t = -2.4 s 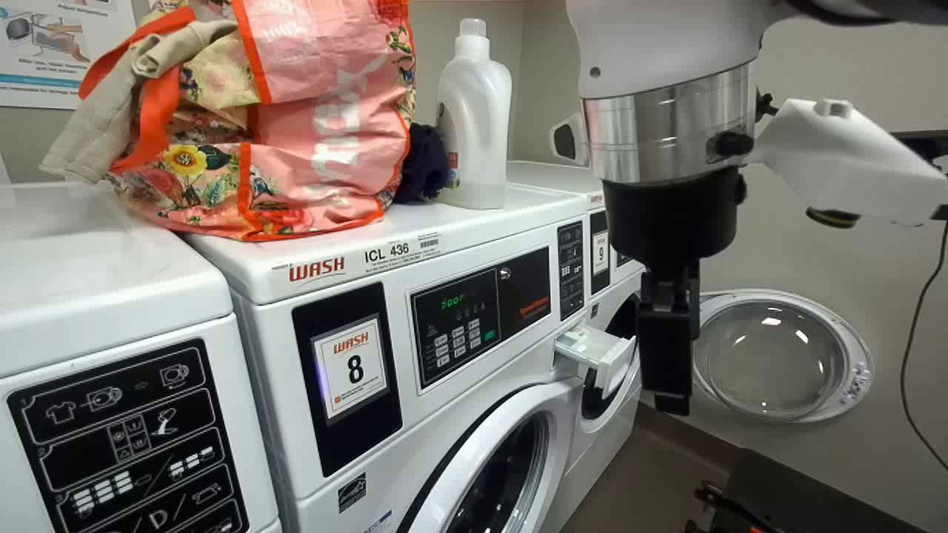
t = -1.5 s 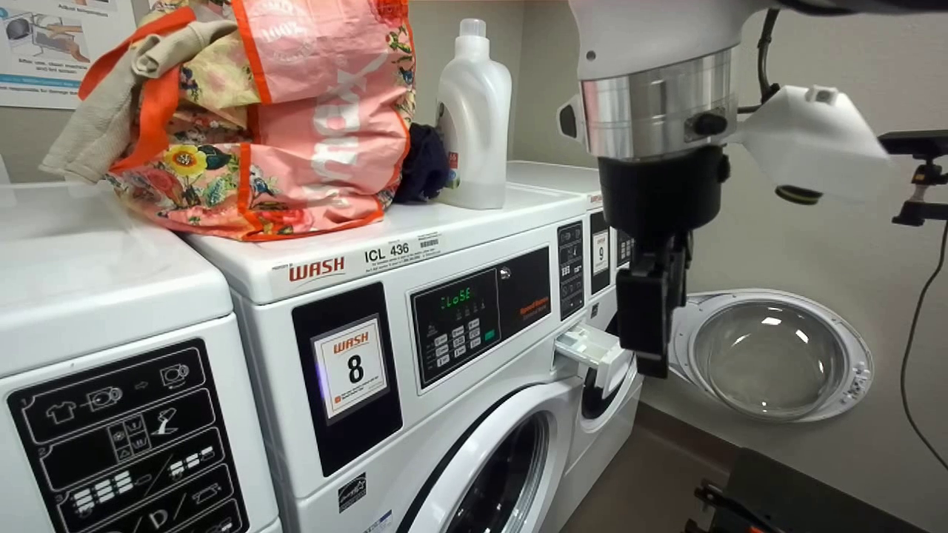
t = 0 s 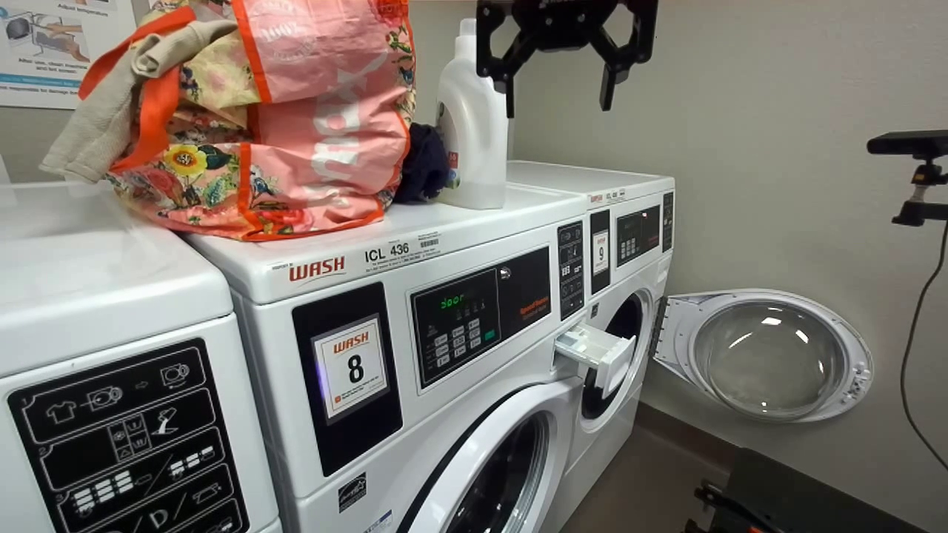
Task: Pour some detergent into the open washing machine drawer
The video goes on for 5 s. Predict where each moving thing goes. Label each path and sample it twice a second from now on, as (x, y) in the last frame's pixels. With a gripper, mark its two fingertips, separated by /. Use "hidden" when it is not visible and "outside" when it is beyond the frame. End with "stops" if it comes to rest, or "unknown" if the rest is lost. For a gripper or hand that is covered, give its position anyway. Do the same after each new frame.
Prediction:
gripper: (599, 107)/(514, 114) (583, 82)/(505, 93) (577, 86)/(502, 97) (552, 95)/(490, 104) (532, 102)/(477, 111) (529, 111)/(477, 121) (531, 121)/(482, 131) (534, 121)/(486, 134) (544, 121)/(497, 135) (534, 131)/(510, 136) (534, 133)/(523, 135)

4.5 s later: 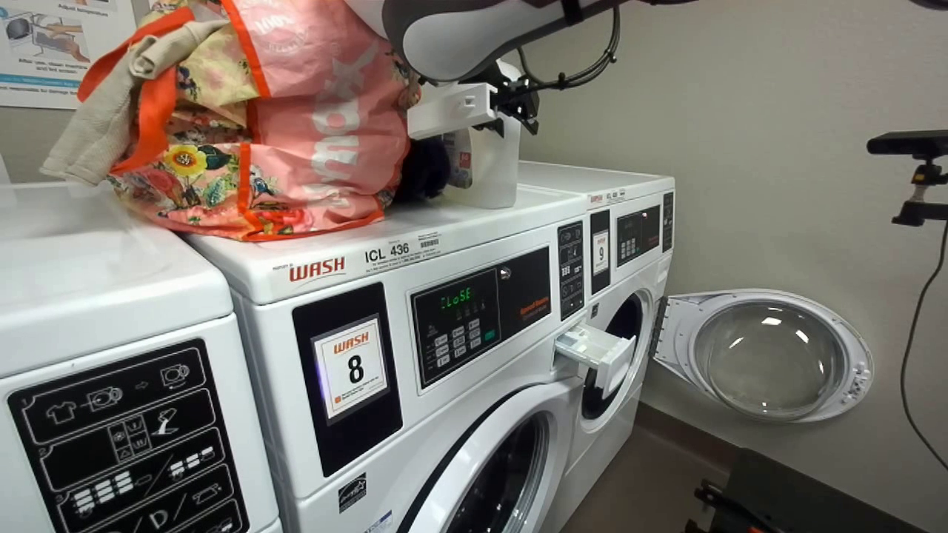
white detergent bottle: (480, 123) (490, 123) (521, 115) (553, 107) (607, 114) (639, 144) (651, 198) (665, 249) (663, 281) (657, 309) (644, 320)
gripper: (535, 130)/(509, 136) (533, 133)/(522, 135) (550, 130)/(539, 132) (597, 110)/(585, 112) (666, 105)/(652, 109) (702, 123)/(687, 129) (706, 171)/(690, 179) (721, 219)/(705, 227) (720, 248)/(704, 257) (703, 266)/(689, 275) (687, 278)/(673, 287)

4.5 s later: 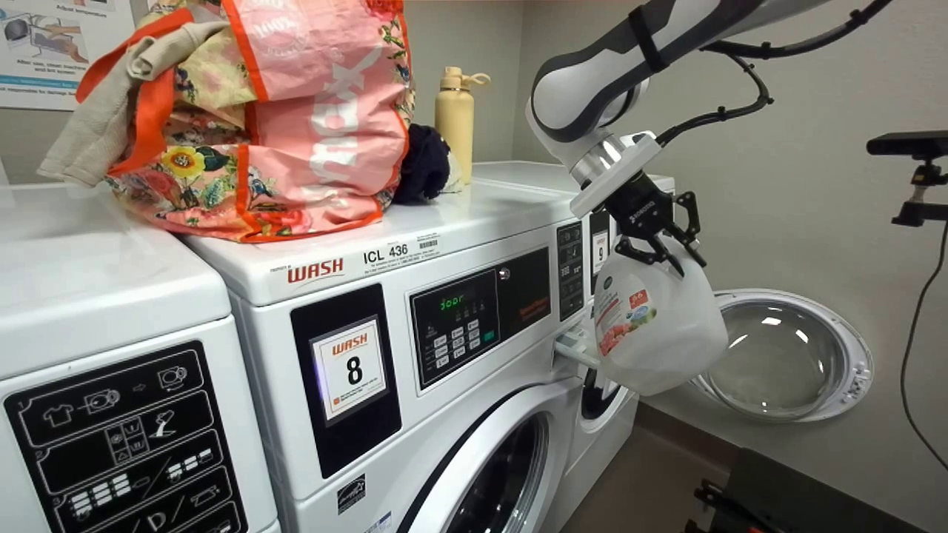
white detergent bottle: (656, 311) (643, 320) (630, 329) (624, 327) (623, 317) (621, 314) (618, 311) (616, 307) (613, 309) (609, 311) (618, 283)
gripper: (702, 267)/(688, 276) (686, 279)/(672, 288) (678, 290)/(664, 299) (671, 288)/(657, 295) (674, 281)/(659, 288) (675, 284)/(661, 290) (673, 282)/(658, 288) (670, 279)/(656, 285) (668, 277)/(654, 283) (661, 276)/(647, 282) (654, 263)/(642, 270)

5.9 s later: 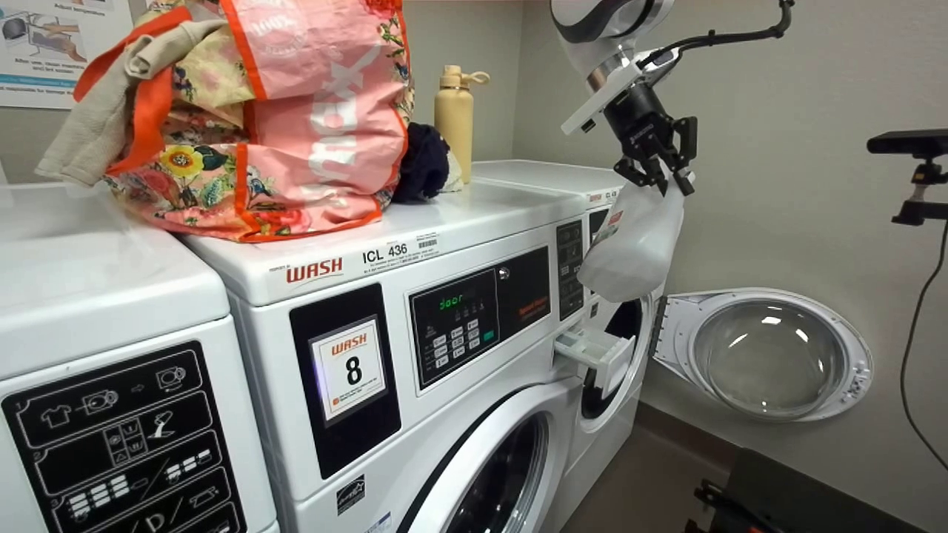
white detergent bottle: (634, 232) (631, 176) (623, 126) (597, 99) (566, 93) (541, 92) (530, 99) (526, 108) (522, 117) stops
gripper: (687, 196)/(674, 202) (698, 142)/(684, 148) (682, 93)/(667, 99) (645, 78)/(632, 82) (613, 78)/(601, 81) (589, 82)/(578, 85) (573, 95)/(563, 97) (566, 116)/(556, 118) (559, 133)/(550, 133) (564, 128)/(546, 129) (570, 117)/(547, 117)

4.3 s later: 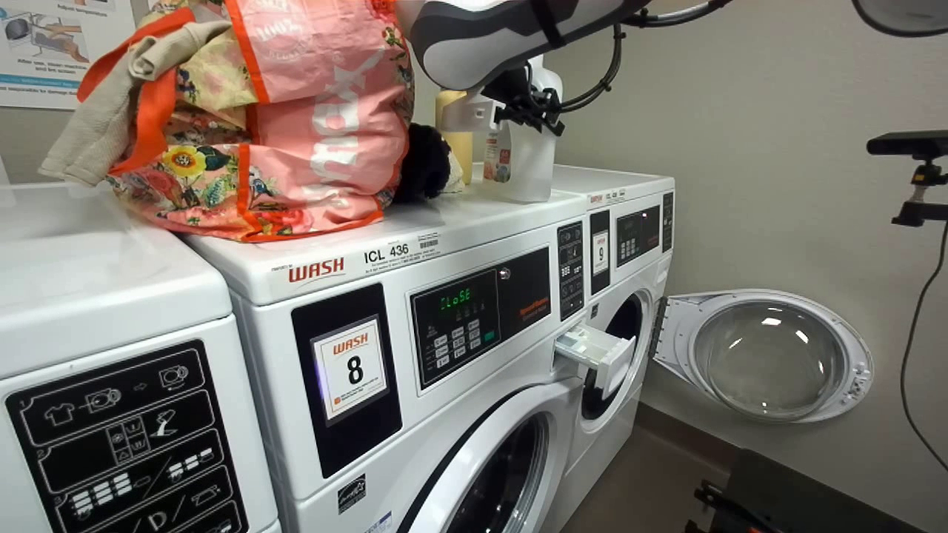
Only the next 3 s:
gripper: (561, 132)/(549, 132) (568, 122)/(546, 121) (579, 105)/(548, 104) (593, 77)/(556, 75) (595, 68)/(551, 70) (626, 33)/(573, 39) (656, 13)/(595, 26)

